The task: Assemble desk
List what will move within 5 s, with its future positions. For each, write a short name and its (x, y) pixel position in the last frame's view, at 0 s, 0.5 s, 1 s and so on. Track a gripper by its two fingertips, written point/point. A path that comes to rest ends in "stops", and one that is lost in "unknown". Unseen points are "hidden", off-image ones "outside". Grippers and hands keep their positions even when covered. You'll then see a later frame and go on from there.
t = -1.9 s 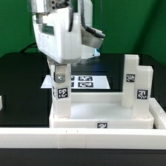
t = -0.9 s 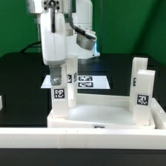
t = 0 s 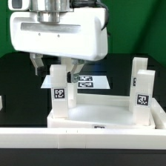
white desk leg: (59, 92) (59, 92) (57, 90) (57, 91) (61, 91) (63, 92) stops
white desk top: (102, 114) (102, 114) (99, 114) (100, 114) (102, 113) stops
gripper: (43, 76)/(69, 81) (38, 77)/(70, 81) (48, 79)/(62, 80) (49, 78)/(62, 80) (52, 78)/(59, 81) (57, 78)/(57, 82) (59, 78)/(58, 82) (60, 77)/(70, 84) (57, 77)/(81, 83) (49, 78)/(81, 82) (48, 79)/(77, 80)

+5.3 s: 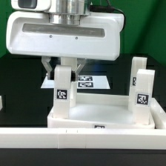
white desk leg: (62, 92) (63, 92) (65, 93) (66, 93) (67, 93) (67, 93) (67, 93) (67, 93) (67, 93) (64, 92) (61, 92)
white desk top: (102, 114) (103, 114) (104, 113) (105, 113) (105, 113) (106, 113) (106, 113) (106, 113) (105, 113) (104, 114) (103, 114)
gripper: (55, 79)/(70, 80) (55, 79)/(69, 81) (56, 78)/(68, 81) (62, 78)/(67, 82) (62, 77)/(67, 84) (59, 77)/(79, 85) (52, 79)/(83, 83) (50, 80)/(83, 82) (51, 82)/(77, 82) (57, 81)/(72, 82) (54, 80)/(68, 82)

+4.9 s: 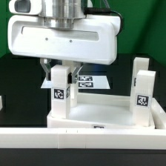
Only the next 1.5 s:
gripper: (54, 81)/(68, 82) (51, 80)/(70, 83) (52, 68)/(81, 73) (53, 68)/(82, 72)

